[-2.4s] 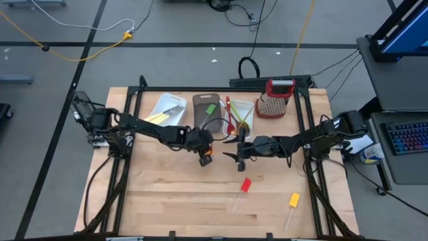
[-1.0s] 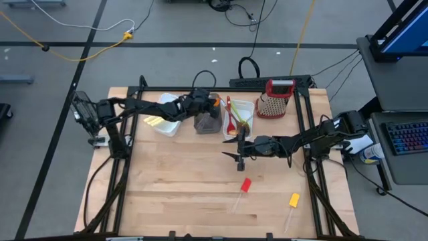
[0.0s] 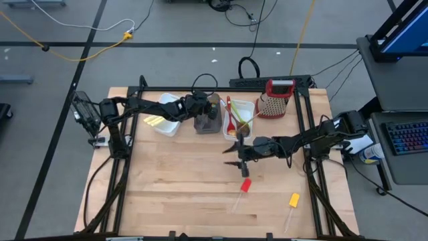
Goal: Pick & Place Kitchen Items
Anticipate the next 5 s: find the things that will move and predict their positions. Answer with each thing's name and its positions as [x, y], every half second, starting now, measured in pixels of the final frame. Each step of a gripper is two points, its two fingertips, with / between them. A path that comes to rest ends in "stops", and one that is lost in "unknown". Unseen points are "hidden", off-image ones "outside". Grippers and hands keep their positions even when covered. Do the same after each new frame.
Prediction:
red silicone spatula: [241, 195] [241, 195] [241, 195] [237, 196] [235, 197] [231, 184] [228, 170] [228, 156] [224, 146] stops
robot's left gripper: [209, 102]/[212, 104] [209, 102]/[213, 104] [209, 102]/[213, 104] [210, 101]/[214, 103] [210, 101]/[214, 103] [219, 110]/[221, 112] [226, 126]/[227, 130] [227, 149]/[225, 154] [226, 141]/[225, 151] [228, 139]/[227, 147] [226, 139]/[226, 142]
robot's right gripper: [223, 161]/[222, 152] [238, 185]/[232, 175] [250, 188]/[243, 180] [246, 189]/[240, 181] [246, 188]/[243, 185] [234, 179]/[234, 178] [230, 167]/[230, 166] [228, 153]/[229, 151] [225, 145]/[226, 144] stops

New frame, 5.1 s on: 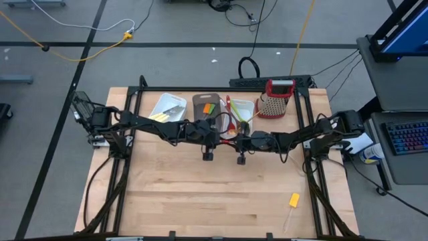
red silicone spatula: [222, 144] [219, 138] [209, 122] [207, 115] [208, 115] stops
robot's left gripper: [225, 139]/[225, 141] [221, 137]/[221, 138] [209, 115]/[209, 117] [206, 107]/[207, 109] [210, 106]/[211, 107] [214, 107]/[216, 108] [213, 106]/[216, 108] [211, 102]/[214, 105] stops
robot's right gripper: [224, 144]/[225, 142] [225, 144]/[226, 139] [225, 145]/[226, 137] [225, 145]/[226, 137] [224, 145]/[226, 137] [224, 145]/[226, 137] [225, 145]/[226, 137] [236, 147]/[238, 140] [258, 143]/[262, 137] [275, 149]/[282, 144] [279, 147]/[287, 142]

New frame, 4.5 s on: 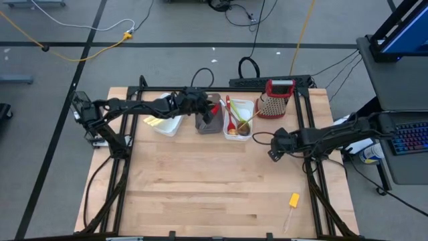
green silicone spatula: [290, 157] [290, 157] [290, 157] [279, 148] [266, 139] [249, 135] [240, 133] [234, 134] [230, 133] [227, 133] [225, 132]
robot's left gripper: [213, 102]/[215, 106] [213, 102]/[215, 106] [213, 102]/[215, 106] [213, 102]/[215, 106] [216, 107]/[218, 111] [226, 122]/[227, 127] [230, 128]/[229, 134] [230, 131]/[229, 137] [229, 133]/[228, 139] [233, 134]/[232, 140] [232, 132]/[232, 137]
robot's right gripper: [275, 149]/[282, 144] [279, 147]/[287, 142] [288, 146]/[290, 146] [279, 140]/[280, 140] [257, 127]/[258, 127] [246, 127]/[246, 126] [236, 128]/[236, 128] [234, 129]/[234, 128] [235, 133]/[235, 133] [228, 132]/[228, 132] [226, 128]/[226, 128]

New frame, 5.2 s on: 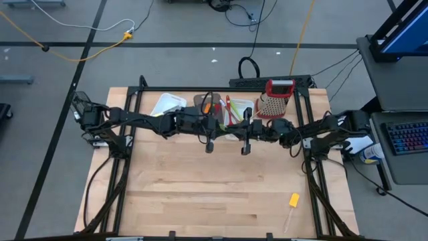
green silicone spatula: [223, 132] [217, 123] [210, 115] [205, 108] [207, 112] stops
robot's left gripper: [232, 131]/[232, 132] [228, 126]/[228, 126] [215, 101]/[215, 101] [212, 106]/[213, 106] [212, 113]/[212, 114] [211, 112]/[212, 113] [210, 109]/[213, 112] [212, 102]/[214, 105] [216, 110]/[218, 114] stops
robot's right gripper: [226, 127]/[226, 127] [224, 126]/[226, 121] [224, 131]/[227, 124] [224, 131]/[227, 124] [224, 131]/[227, 124] [224, 131]/[227, 124] [227, 146]/[228, 139] [247, 178]/[244, 171] [277, 204]/[271, 199] [298, 208]/[291, 202] [299, 207]/[291, 200]

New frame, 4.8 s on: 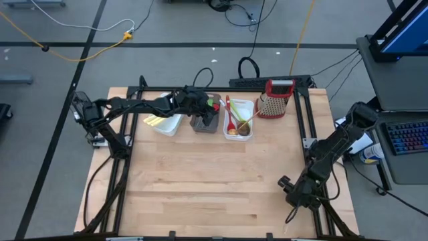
yellow silicone spatula: [292, 212] [290, 211] [282, 205] [280, 204] [280, 204] [280, 204] [279, 203] [273, 198] [270, 195] stops
robot's right gripper: [300, 207]/[292, 200] [294, 201]/[286, 196] [283, 199]/[282, 198] [269, 193]/[268, 192] [271, 201]/[268, 195] [293, 209]/[290, 203] [287, 201]/[285, 195] [279, 198]/[277, 191] [278, 198]/[275, 190] [282, 194]/[281, 190] [277, 189]/[276, 187]

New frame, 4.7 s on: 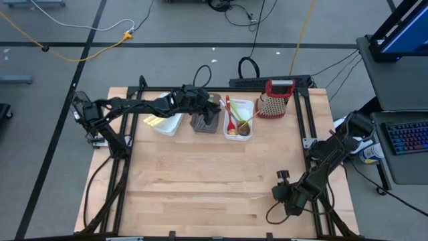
yellow silicone spatula: [270, 195] [271, 191] [271, 187] [272, 183] [272, 182] [265, 174] [258, 155] [248, 145] [239, 138] [235, 136] [234, 137]
robot's left gripper: [219, 106]/[221, 110] [220, 104]/[222, 108] [220, 104]/[222, 108] [220, 105]/[222, 108] [220, 105]/[222, 109] [220, 104]/[223, 108] [227, 111]/[228, 116] [226, 130]/[225, 136] [227, 129]/[226, 139] [228, 132]/[227, 139] [227, 134]/[227, 135]
robot's right gripper: [279, 192]/[279, 189] [276, 188]/[276, 186] [278, 184]/[278, 181] [279, 177]/[279, 170] [282, 177]/[281, 173] [272, 176]/[271, 173] [261, 152]/[261, 152] [250, 139]/[250, 138] [243, 137]/[243, 137] [240, 135]/[241, 135] [239, 137]/[239, 137]

